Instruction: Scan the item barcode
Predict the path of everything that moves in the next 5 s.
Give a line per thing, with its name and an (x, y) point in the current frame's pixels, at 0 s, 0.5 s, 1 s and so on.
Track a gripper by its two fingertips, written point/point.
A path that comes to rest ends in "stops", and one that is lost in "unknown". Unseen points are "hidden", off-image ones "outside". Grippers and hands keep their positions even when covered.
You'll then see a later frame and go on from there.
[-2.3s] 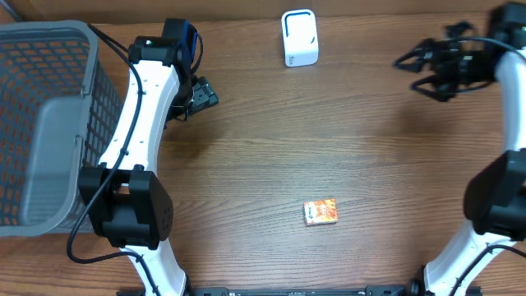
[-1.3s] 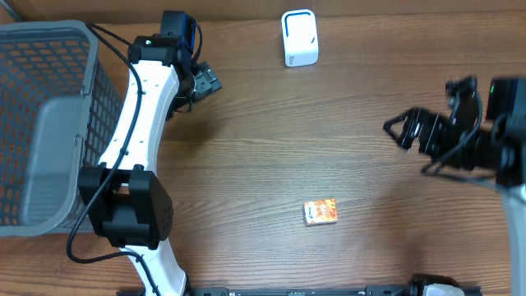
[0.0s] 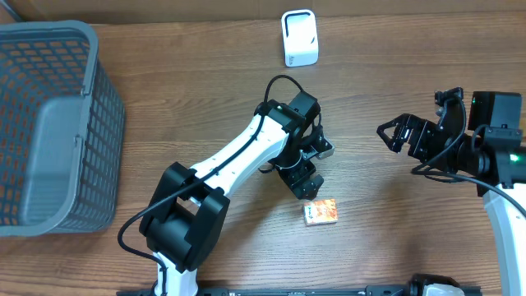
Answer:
small orange and white packet: (321, 211) (321, 211) (321, 211) (321, 211) (319, 210) (316, 204) (311, 179) (309, 156) (316, 163) (315, 162) (310, 160)
robot's left gripper: (288, 170)/(312, 196) (291, 167)/(314, 194) (240, 148)/(275, 148) (242, 150)/(278, 148) (242, 150)/(278, 147) (242, 150)/(278, 147) (255, 150)/(290, 147) (260, 149)/(295, 146) (255, 148)/(290, 142) stops
robot's right gripper: (376, 133)/(409, 145) (374, 151)/(398, 164) (348, 187)/(366, 199) (324, 212)/(345, 224) (324, 219)/(336, 226) (329, 215)/(329, 215) (317, 143)/(317, 143) (319, 134)/(329, 139) (323, 152)/(345, 162) (310, 160)/(332, 169) (317, 165)/(318, 165)

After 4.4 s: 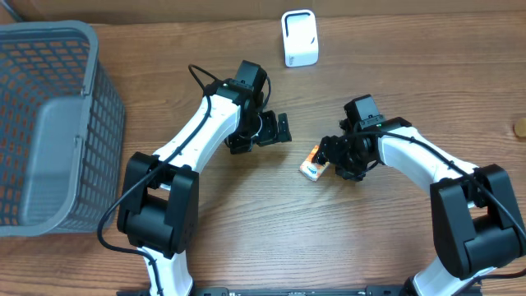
small orange and white packet: (316, 163) (312, 160) (304, 132) (303, 130) (306, 130) (313, 132) (318, 133) (319, 134) (319, 135) (318, 135) (313, 133)
robot's left gripper: (252, 149)/(287, 139) (252, 149)/(287, 139) (252, 148)/(287, 139) (250, 148)/(285, 139) (237, 148)/(271, 133) (233, 153)/(268, 138) stops
robot's right gripper: (312, 164)/(335, 174) (316, 166)/(323, 170) (309, 132)/(309, 132) (314, 138)/(331, 146) (304, 115)/(314, 119) (309, 134)/(317, 138) (338, 138)/(348, 143) (328, 114)/(340, 119) (323, 121)/(333, 125) (297, 131)/(306, 134) (342, 107)/(351, 110)

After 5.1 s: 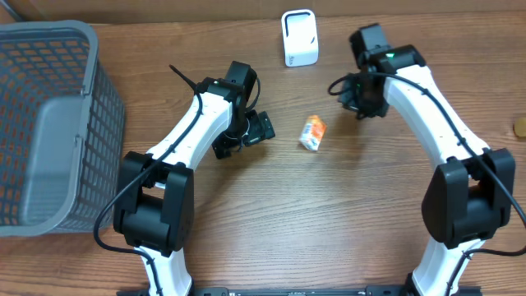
small orange and white packet: (312, 132) (301, 132) (301, 132) (311, 121) (329, 102) (326, 92) (306, 101) (304, 95) (337, 72) hidden hidden
robot's right gripper: (350, 110)/(359, 113) (318, 125)/(328, 128) (303, 131)/(318, 136) (307, 136)/(307, 136) (329, 108)/(329, 108) (330, 96)/(330, 96) (311, 102)/(311, 102) (311, 96)/(311, 96) (341, 48)/(341, 48) (312, 7)/(312, 7) (310, 21)/(310, 21)

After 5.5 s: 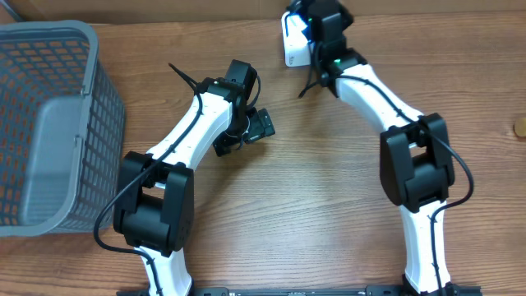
small orange and white packet: hidden hidden (506, 118) hidden (517, 160) stops
robot's right gripper: (335, 5)/(335, 5) (509, 68)/(509, 68) (519, 116)/(519, 116) outside outside outside (507, 106)/(523, 133) (460, 128)/(500, 162) (422, 161)/(457, 186) (405, 167)/(436, 192) (382, 175)/(417, 183)

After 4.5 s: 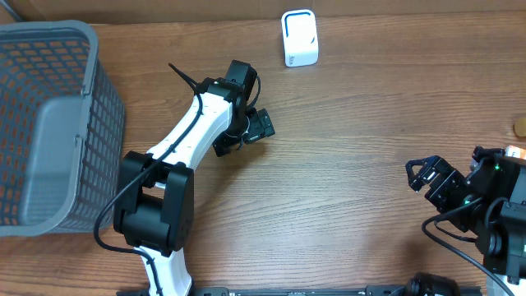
robot's right gripper: (404, 167)/(436, 192) (379, 176)/(414, 182) (360, 179)/(398, 164) (370, 174)/(410, 160) (378, 173)/(418, 164) (389, 168)/(430, 165) (394, 168)/(439, 164) (394, 167)/(439, 165) (395, 168)/(442, 164) stops

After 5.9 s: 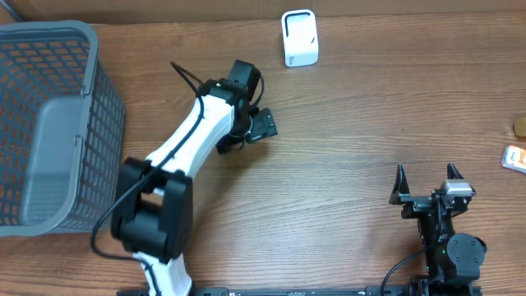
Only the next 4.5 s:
robot's left gripper: (233, 147)/(269, 133) (226, 137)/(266, 138) (180, 164)/(219, 164) (182, 176)/(220, 180) (171, 177)/(210, 177) (162, 177)/(203, 176) (154, 177)/(197, 176) (152, 177)/(196, 176) (146, 179)/(190, 174) (146, 179)/(190, 174)

